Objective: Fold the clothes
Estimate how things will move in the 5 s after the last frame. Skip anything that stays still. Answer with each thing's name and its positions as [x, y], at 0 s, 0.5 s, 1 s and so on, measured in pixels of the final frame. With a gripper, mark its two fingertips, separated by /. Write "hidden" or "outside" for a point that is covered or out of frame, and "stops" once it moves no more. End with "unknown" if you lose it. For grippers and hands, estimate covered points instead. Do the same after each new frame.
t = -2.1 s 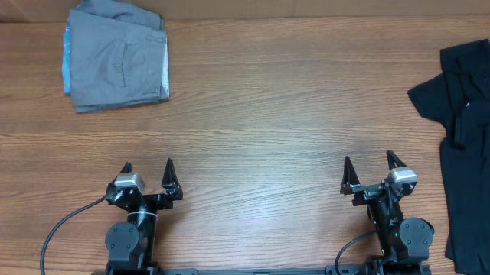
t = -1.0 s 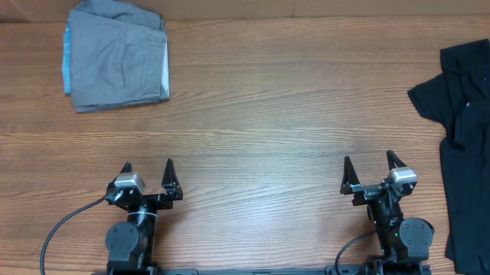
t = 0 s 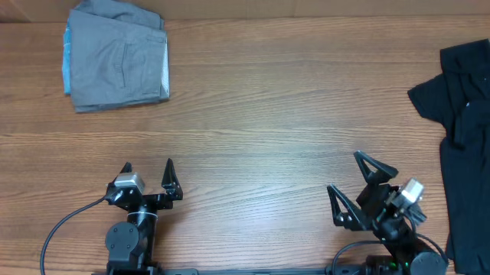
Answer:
black t-shirt with white logo: [467, 137] [467, 137] [467, 137] [467, 137] [467, 137] [467, 137] [467, 137] [466, 133] [348, 127] [275, 122] [272, 118]
robot's right gripper: [330, 184]/[357, 153] [372, 101]/[419, 93] [392, 62]/[431, 72] [438, 86]/[475, 103] [454, 106]/[481, 119] [463, 111]/[485, 122] [466, 124]/[466, 124] [466, 78]/[466, 78] [273, 47]/[273, 47] [228, 65]/[261, 67] [288, 67]/[326, 74]

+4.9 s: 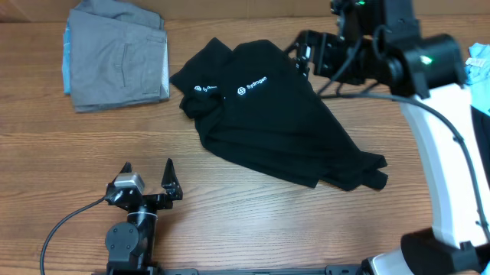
folded grey clothes stack: [116, 57] [116, 57] [116, 57] [116, 57] [116, 57] [116, 57] [116, 57] [116, 57] [116, 56] [102, 54] [91, 54]
robot's left gripper: [130, 164]/[168, 159] [130, 164]/[168, 159] [140, 160]/[176, 159] [126, 130]/[173, 139] [162, 102]/[200, 109] [153, 96]/[191, 93] [150, 36]/[150, 36] [174, 61]/[174, 61] [167, 66]/[167, 66] [146, 73]/[146, 73] [119, 75]/[119, 75]
robot's right gripper: [285, 61]/[323, 68] [304, 85]/[345, 92] [308, 80]/[350, 87] stops

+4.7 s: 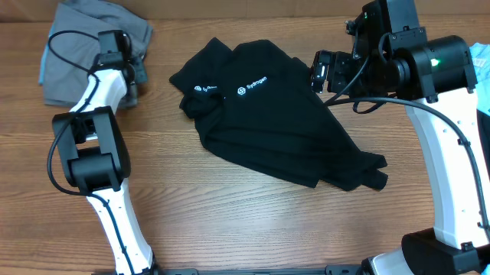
black t-shirt with white logo: [272, 118] [272, 118] [272, 118] [272, 118] [271, 118] [271, 118] [270, 118] [270, 119] [268, 119] [261, 117] [258, 118]
robot's left gripper: [130, 73]/[130, 73] [122, 75]/[126, 74] [168, 92]/[190, 88] [186, 106]/[206, 103] [185, 111]/[185, 111] [174, 114]/[174, 114] [173, 114]/[174, 114] [173, 114]/[174, 114] [173, 118]/[173, 117] [157, 89]/[158, 89] [160, 95]/[160, 95]
robot's right gripper: [308, 81]/[350, 87] [308, 80]/[350, 87] [308, 81]/[350, 87] [308, 81]/[350, 87] [307, 75]/[349, 82] [315, 127]/[355, 140] [301, 148]/[327, 157] [304, 155]/[317, 159] [319, 158]/[320, 158] [314, 138]/[342, 150] [285, 184]/[312, 187]

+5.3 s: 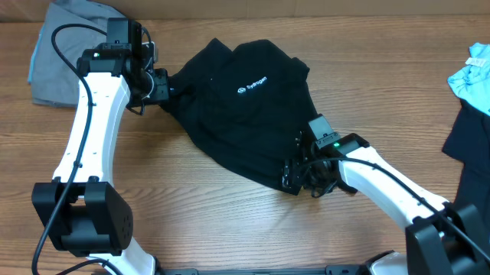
black t-shirt with white logo: [257, 118] [256, 117] [255, 115] [255, 115] [255, 115] [255, 115] [255, 115] [249, 117] [235, 167] [240, 184] [252, 150]
robot's left gripper: [159, 96]/[159, 96] [156, 97]/[156, 97] [155, 97]/[155, 97] [154, 97]/[155, 97] [154, 98]/[154, 98] [154, 98]/[154, 98] [153, 99]/[153, 99] [150, 104]/[150, 104] [98, 148]/[98, 148] [43, 162]/[43, 162] [141, 37]/[154, 35]
robot's right gripper: [281, 184]/[307, 187] [280, 176]/[298, 178] [290, 164]/[291, 164] [288, 138]/[301, 142] [274, 155]/[295, 159] [267, 158]/[288, 161] [279, 165]/[279, 165] [295, 146]/[295, 146] [367, 143]/[367, 143] [432, 132]/[432, 132] [348, 39]/[365, 47]

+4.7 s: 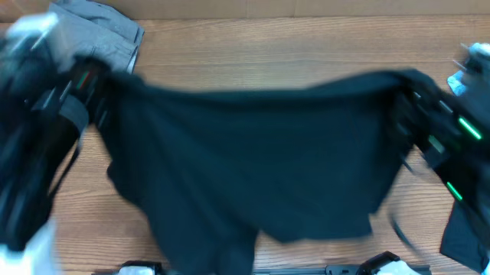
black t-shirt with white logo: [253, 160] [251, 140] [249, 124] [249, 124] [249, 124] [249, 124] [249, 124] [249, 125] [248, 134] [251, 149] [253, 158]
robot's left gripper: [99, 65]/[99, 65] [146, 63]/[185, 57] [134, 96]/[179, 89] [207, 174]/[243, 181] [214, 204]/[237, 204] [212, 206]/[226, 204] [217, 206]/[220, 206] [217, 206]/[219, 206] [204, 223]/[204, 223] [179, 232]/[180, 232] [171, 240]/[182, 239]
robot's right gripper: [393, 81]/[393, 81] [339, 63]/[376, 78] [365, 84]/[407, 107] [345, 134]/[383, 154] [329, 151]/[363, 169] [324, 154]/[356, 173] [325, 160]/[349, 175] [327, 167]/[342, 177] [345, 181]/[345, 181] [374, 184]/[374, 184] [377, 170]/[387, 181]

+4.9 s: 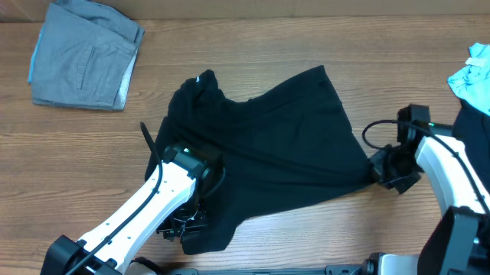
robot's left gripper: [171, 240]/[182, 238] [183, 176]/[223, 170] [173, 91]/[209, 85] [189, 90]/[212, 88] [193, 86]/[208, 85] [189, 78]/[208, 78] [195, 88]/[211, 89] [201, 81]/[202, 81] [197, 48]/[197, 48] [149, 62]/[183, 61] [156, 75]/[190, 75]
robot's right gripper: [377, 181]/[380, 183] [366, 112]/[393, 137] [335, 108]/[364, 127] [335, 118]/[365, 136] [337, 118]/[367, 136] [338, 118]/[369, 136] [338, 118]/[369, 136] [339, 116]/[369, 134] [339, 113]/[370, 131] [337, 86]/[365, 102] [324, 63]/[352, 76]

